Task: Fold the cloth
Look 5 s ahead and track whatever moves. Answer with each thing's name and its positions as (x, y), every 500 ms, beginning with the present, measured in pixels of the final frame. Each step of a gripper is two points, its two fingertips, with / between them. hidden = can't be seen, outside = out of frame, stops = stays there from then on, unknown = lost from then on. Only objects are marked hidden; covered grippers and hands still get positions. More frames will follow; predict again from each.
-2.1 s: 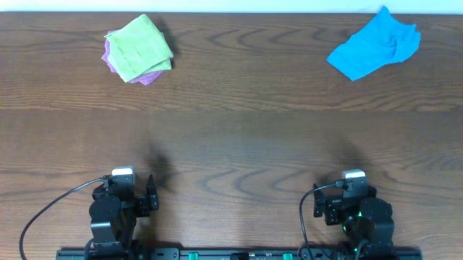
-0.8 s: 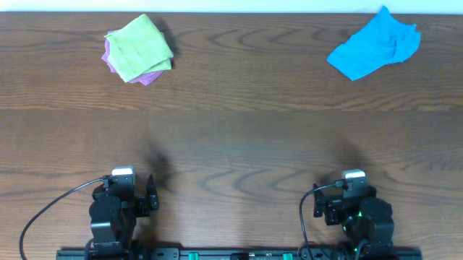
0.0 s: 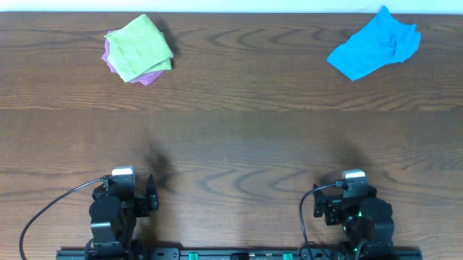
blue cloth: (375, 45) (375, 45) (375, 45) (375, 45) (375, 45) (375, 45) (369, 45) (356, 54) (330, 86) (258, 122) (248, 103)
robot's right gripper: (315, 186)/(351, 181) (327, 149)/(369, 146) (377, 52)/(428, 59) (388, 35)/(430, 43) (360, 44)/(389, 49) (356, 41)/(383, 46) (364, 48)/(369, 49) (355, 42)/(355, 42) (333, 76)/(333, 76) (254, 111)/(254, 111) (218, 144)/(218, 144)

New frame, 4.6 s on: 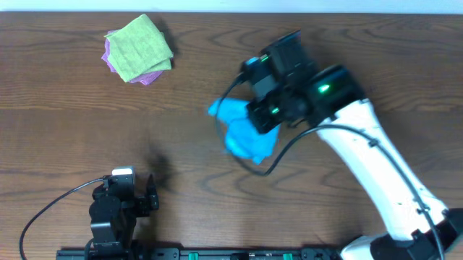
blue cloth: (248, 126) (248, 100) (264, 72) (273, 66) (272, 66) (272, 66) (272, 66) (272, 66) (277, 66) (280, 65) (282, 64)
robot's left gripper: (115, 178)/(151, 177) (115, 178)/(151, 177) (115, 178)/(151, 177) (117, 172)/(153, 169) (121, 151)/(156, 146) (150, 123)/(180, 120) (153, 123)/(183, 120) (155, 125)/(184, 120) (189, 121)/(215, 119) (214, 128)/(239, 130) (214, 128)/(239, 129)
robot's right gripper: (244, 118)/(244, 118) (220, 138)/(220, 138) (278, 58)/(314, 51) (265, 82)/(298, 73) (253, 85)/(282, 74) (255, 86)/(277, 78) (266, 81)/(267, 81) (279, 77)/(279, 77) (318, 72)/(318, 72) (341, 45)/(362, 49) (293, 58)/(316, 54)

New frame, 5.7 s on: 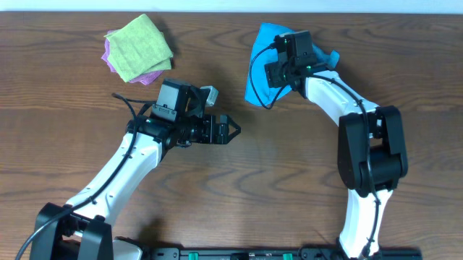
blue cloth: (286, 62) (286, 62) (286, 62) (286, 66) (289, 82) (294, 87) stops
robot's left gripper: (215, 128)/(240, 130) (215, 129)/(240, 130) (215, 130)/(240, 131) (216, 123)/(241, 124) (214, 117)/(240, 116) (213, 126)/(238, 122) (217, 106)/(244, 104) (227, 88)/(252, 88) (233, 93)/(255, 89) (243, 92)/(263, 86) (254, 97)/(255, 96)
robot's right gripper: (267, 72)/(288, 66) (258, 77)/(275, 72) (271, 72)/(271, 72) (300, 72)/(300, 72) (321, 113)/(323, 112) (300, 105)/(334, 105) (315, 136)/(340, 145) (307, 158)/(325, 168) (307, 156)/(325, 167) stops

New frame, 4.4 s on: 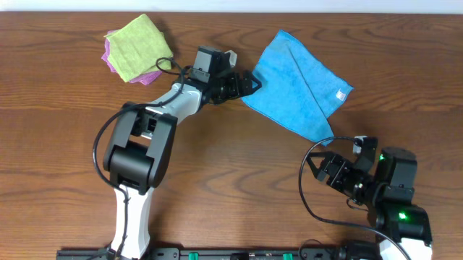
blue cloth: (295, 87) (296, 87) (290, 93) (281, 100) (279, 106) (278, 111) (278, 111) (279, 110) (286, 112) (290, 101) (293, 95)
robot's left gripper: (239, 91)/(262, 85) (251, 96)/(257, 94) (238, 99)/(239, 99) (224, 119)/(224, 119) (224, 134)/(225, 134) (230, 142)/(231, 141) (231, 140)/(231, 140) (227, 134)/(228, 134) (237, 125)/(238, 125) (242, 86)/(243, 86) (247, 70)/(248, 70)
robot's right gripper: (308, 156)/(326, 166) (309, 155)/(328, 166) (313, 156)/(334, 170) (304, 158)/(321, 171) (302, 157)/(318, 170) (307, 155)/(322, 168) (309, 148)/(314, 153) (315, 155)/(315, 155) (323, 149)/(323, 149) (334, 126)/(334, 126) (341, 107)/(341, 107)

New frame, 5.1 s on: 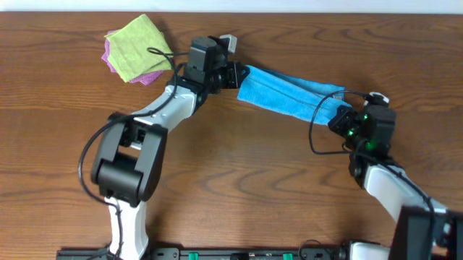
blue cloth: (293, 95) (293, 93) (292, 94) (292, 94) (292, 95) (292, 94) (292, 94) (292, 93) (285, 90) (276, 87) (269, 85)
robot's left gripper: (248, 70)/(248, 70) (249, 69)/(249, 68) (245, 73)/(252, 73) (238, 73)/(249, 72) (258, 72)/(259, 72) (256, 80)/(257, 80) (255, 82)/(255, 82) (255, 83)/(255, 83) (254, 83)/(255, 83) (251, 83)/(252, 83) (231, 60)/(232, 60)
robot's right gripper: (340, 107)/(340, 107) (340, 96)/(340, 96) (339, 97)/(343, 99) (329, 93)/(356, 107) (328, 106)/(351, 127) (324, 108)/(343, 130) (322, 97)/(337, 115) (326, 104)/(327, 104) (306, 90)/(306, 90) (294, 71)/(294, 71) (268, 70)/(268, 70)

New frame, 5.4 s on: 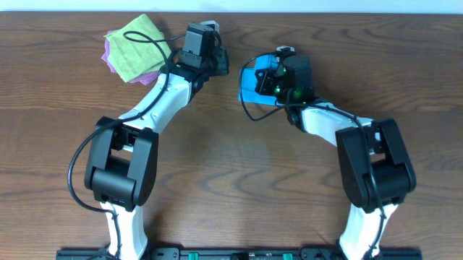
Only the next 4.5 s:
robot's left gripper: (222, 56)/(222, 56) (213, 55)/(214, 55) (207, 49)/(207, 49) (207, 49)/(207, 49) (211, 73)/(219, 70) (233, 97)/(247, 88) (237, 97)/(252, 86) (246, 102)/(257, 91) (240, 108)/(254, 95) (238, 108)/(257, 93)
robot's right gripper: (257, 72)/(257, 72) (248, 74)/(249, 74) (234, 87)/(250, 88) (237, 71)/(263, 71) (307, 72)/(340, 76) (355, 134)/(394, 137) (347, 145)/(384, 147) (346, 145)/(383, 147) (347, 144)/(384, 145) (349, 142)/(386, 144)

